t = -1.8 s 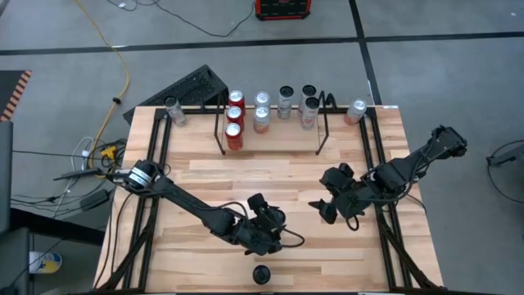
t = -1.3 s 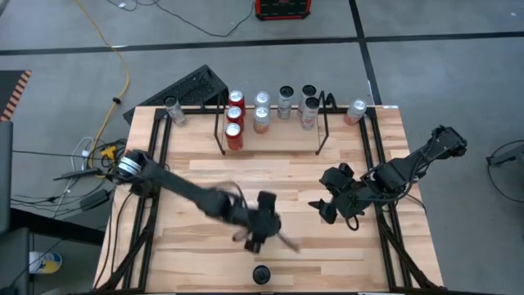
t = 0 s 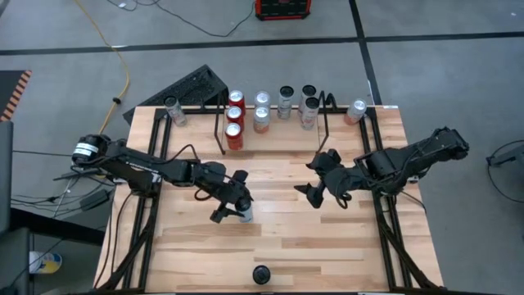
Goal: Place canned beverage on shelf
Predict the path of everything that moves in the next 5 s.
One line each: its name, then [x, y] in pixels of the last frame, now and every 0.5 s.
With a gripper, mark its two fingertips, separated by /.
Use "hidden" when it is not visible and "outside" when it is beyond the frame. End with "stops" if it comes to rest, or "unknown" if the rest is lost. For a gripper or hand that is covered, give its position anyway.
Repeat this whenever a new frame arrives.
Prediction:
robot's left gripper: [254, 200]/[247, 214] [254, 202]/[246, 218] [254, 193]/[250, 210] [246, 188]/[251, 205] [251, 197]/[258, 213] [252, 201]/[258, 214] [267, 202]/[262, 216] [260, 208]/[250, 217] [265, 200]/[253, 216] [265, 196]/[252, 215] [235, 171]/[228, 193]
robot's right gripper: [295, 186]/[306, 167] [295, 186]/[306, 167] [296, 188]/[305, 169] [296, 189]/[305, 168] [296, 190]/[304, 169] [295, 194]/[303, 173] [295, 195]/[303, 175] [294, 192]/[302, 174] [292, 187]/[302, 169] [289, 187]/[299, 169] [263, 197]/[268, 174]

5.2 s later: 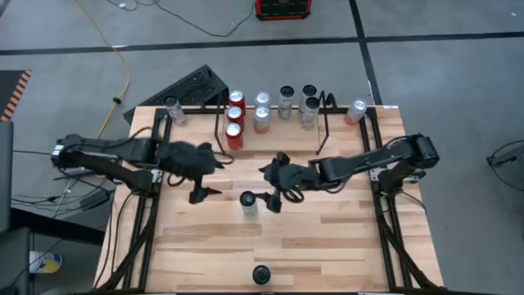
silver can with black lid: [249, 203] [249, 203] [249, 203] [249, 203] [250, 205] [253, 207] [258, 210] [258, 206] stops
robot's left gripper: [225, 168]/[222, 191] [235, 183]/[236, 205] [249, 188]/[254, 211] [252, 188]/[261, 209] [253, 192]/[259, 205] [273, 215]/[268, 230] [273, 205]/[266, 218] [272, 199]/[265, 215] [277, 194]/[268, 217] [251, 171]/[253, 195] [238, 176]/[250, 197]
robot's right gripper: [254, 194]/[260, 172] [262, 198]/[267, 175] [265, 196]/[271, 173] [268, 203]/[274, 180] [268, 203]/[274, 180] [276, 212]/[282, 189] [280, 217]/[288, 194] [278, 212]/[286, 190] stops

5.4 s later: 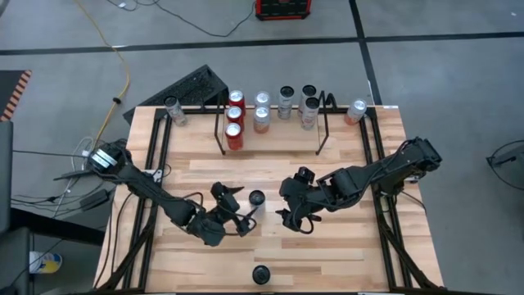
silver can with black lid: [257, 202] [257, 202] [257, 202] [265, 206] [273, 209] [270, 208] [269, 208] [269, 208] hidden hidden hidden
robot's left gripper: [246, 186]/[258, 206] [251, 188]/[263, 208] [257, 186]/[268, 206] [264, 190]/[269, 203] [281, 200]/[279, 215] [280, 198]/[277, 213] [279, 197]/[275, 216] [267, 178]/[264, 200] [226, 165]/[228, 184] [210, 165]/[210, 185] [205, 166]/[205, 185]
robot's right gripper: [277, 210]/[285, 188] [277, 210]/[284, 188] [276, 210]/[284, 188] [277, 208]/[285, 186] [286, 206]/[294, 184] [284, 208]/[292, 186] [282, 208]/[290, 187] [277, 212]/[285, 190] [261, 218]/[268, 198] [259, 220]/[266, 199] [256, 217]/[263, 196]

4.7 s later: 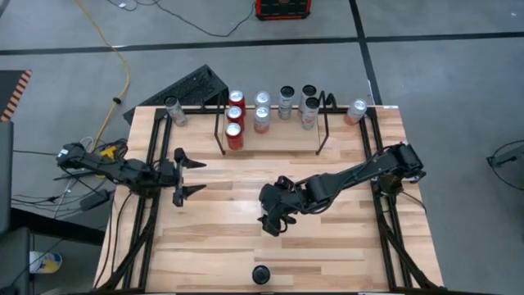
robot's right gripper: [259, 219]/[267, 198] [259, 210]/[268, 189] [260, 212]/[272, 193] [261, 209]/[271, 196] [266, 201]/[272, 190] [273, 183]/[276, 171] [285, 145]/[286, 135] [289, 128]/[290, 119] [288, 128]/[289, 119] [285, 126]/[287, 114] [281, 120]/[283, 108]

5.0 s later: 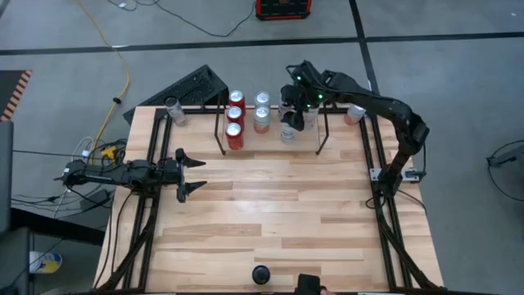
robot's right gripper: [281, 120]/[283, 108] [289, 137]/[289, 124] [291, 161]/[293, 156] [291, 160]/[291, 160] [290, 156]/[290, 156] [289, 149]/[289, 149] [289, 143]/[289, 143] [292, 135]/[292, 135] [291, 137]/[291, 137] stops

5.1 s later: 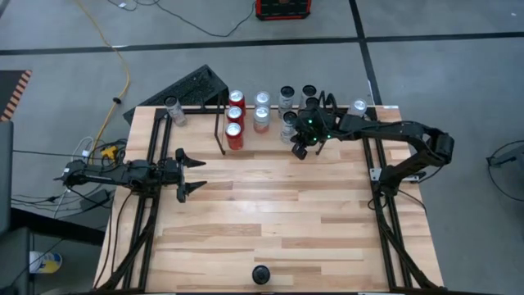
robot's right gripper: [291, 140]/[291, 140] [291, 140]/[291, 140] [289, 141]/[289, 141] [289, 138]/[289, 138] [290, 126]/[290, 126] [295, 138]/[295, 138] [297, 97]/[297, 97] [302, 75]/[302, 75] [305, 78]/[305, 78] [307, 82]/[307, 82] [307, 85]/[307, 85]

